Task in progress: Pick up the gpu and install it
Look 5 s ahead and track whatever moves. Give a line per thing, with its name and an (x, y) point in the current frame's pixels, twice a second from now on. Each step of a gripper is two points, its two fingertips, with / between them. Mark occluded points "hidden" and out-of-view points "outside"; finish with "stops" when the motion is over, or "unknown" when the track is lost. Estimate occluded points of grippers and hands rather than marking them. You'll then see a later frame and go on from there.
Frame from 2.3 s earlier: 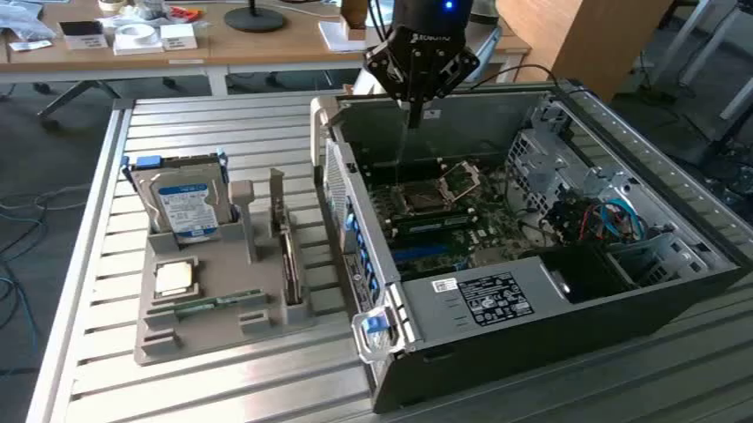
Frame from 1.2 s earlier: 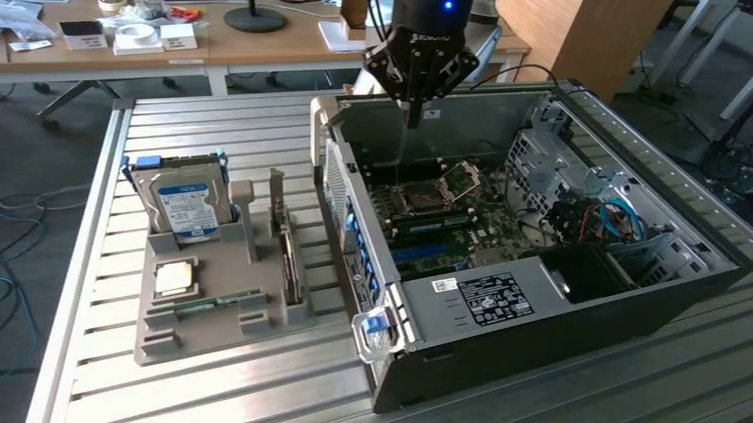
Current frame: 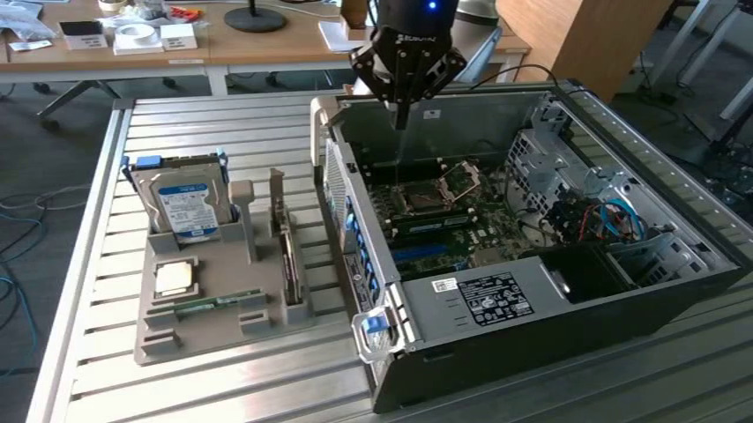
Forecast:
gripper: (397, 124)/(397, 124) (392, 124)/(392, 124) (388, 125)/(388, 125) (385, 125)/(384, 125) (384, 125)/(384, 125) (384, 125)/(383, 125) (381, 126)/(380, 126) (376, 126)/(376, 126) (373, 127)/(372, 127) stops

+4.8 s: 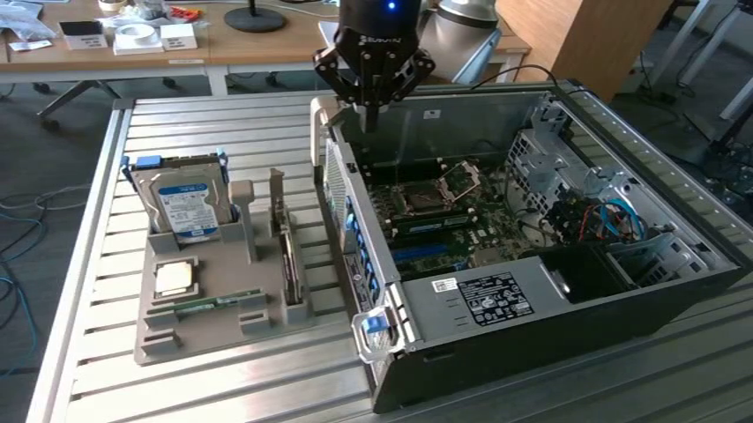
gripper: (368, 127)/(368, 127) (366, 127)/(366, 127) (364, 128)/(363, 128) (361, 128)/(360, 128) (358, 128)/(358, 128) (356, 129)/(355, 129) (354, 129)/(353, 129) (351, 129)/(351, 129) stops

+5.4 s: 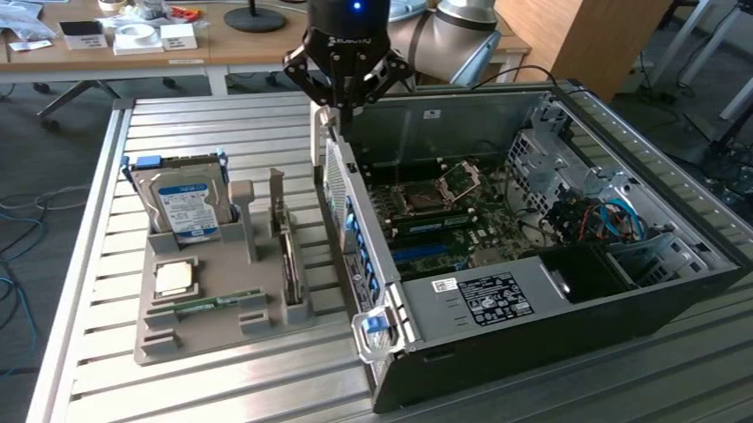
gripper: (344, 130)/(343, 130) (343, 130)/(343, 130) (343, 130)/(343, 130) (340, 130)/(340, 130) (335, 131)/(335, 131) (333, 131)/(332, 131) (333, 131)/(332, 131) (331, 131)/(331, 131) (327, 132)/(326, 132) (321, 132)/(320, 133) (310, 134)/(309, 134)

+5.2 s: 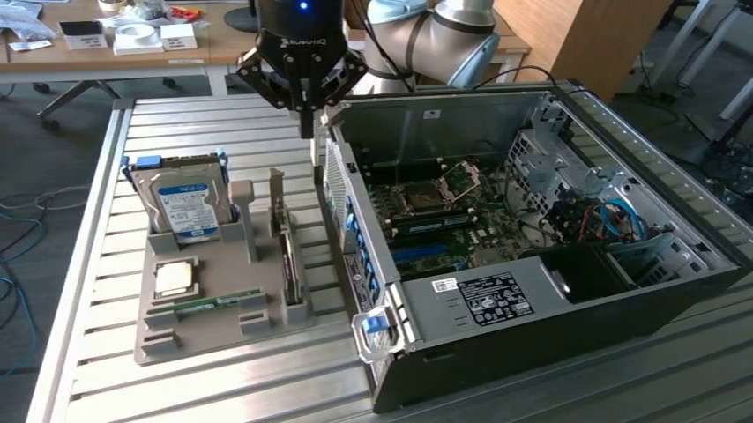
gripper: (306, 134)/(305, 134) (297, 135)/(297, 135) (294, 135)/(293, 135) (294, 135)/(293, 135) (294, 136)/(293, 136) (290, 136)/(289, 136) (286, 138)/(286, 138) (284, 142)/(283, 142) (282, 146)/(281, 146) (279, 151)/(279, 151) (277, 158)/(277, 158)

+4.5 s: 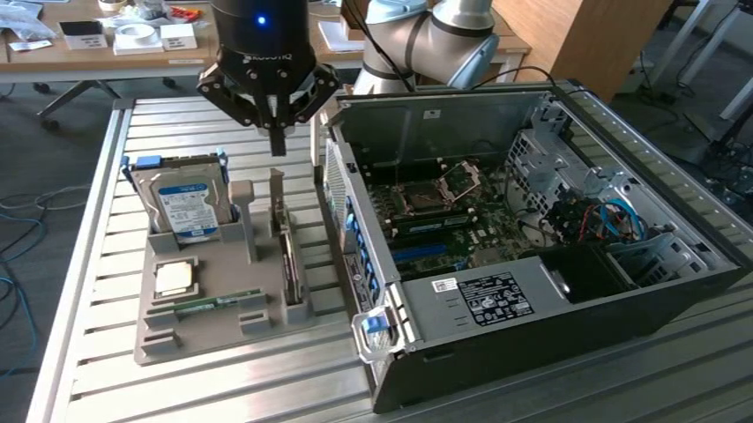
gripper: (279, 151)/(279, 151) (277, 158)/(277, 158) (276, 165)/(275, 165) (276, 165)/(275, 165) (277, 165)/(276, 165) (278, 165)/(277, 165) (278, 165)/(278, 165) (279, 165)/(278, 165) (278, 166)/(278, 166) stops

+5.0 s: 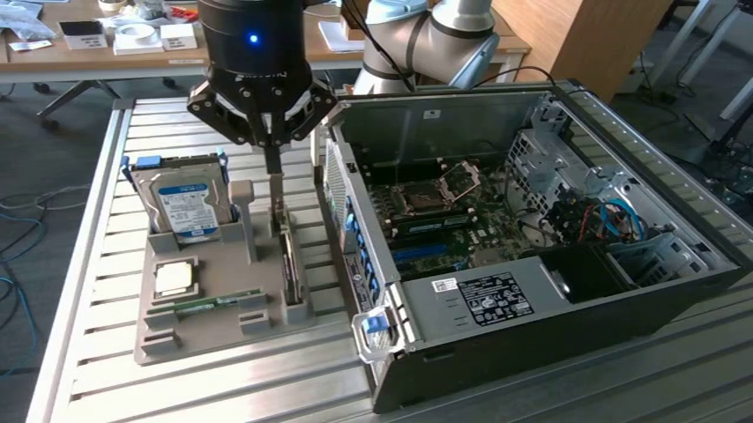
gripper: (275, 170)/(274, 170) (274, 170)/(273, 170) (274, 170)/(273, 170) (274, 170)/(273, 170) (283, 170)/(264, 171) (289, 169)/(258, 171) (289, 172)/(258, 174) (290, 177)/(259, 180) (290, 181)/(260, 184) stops

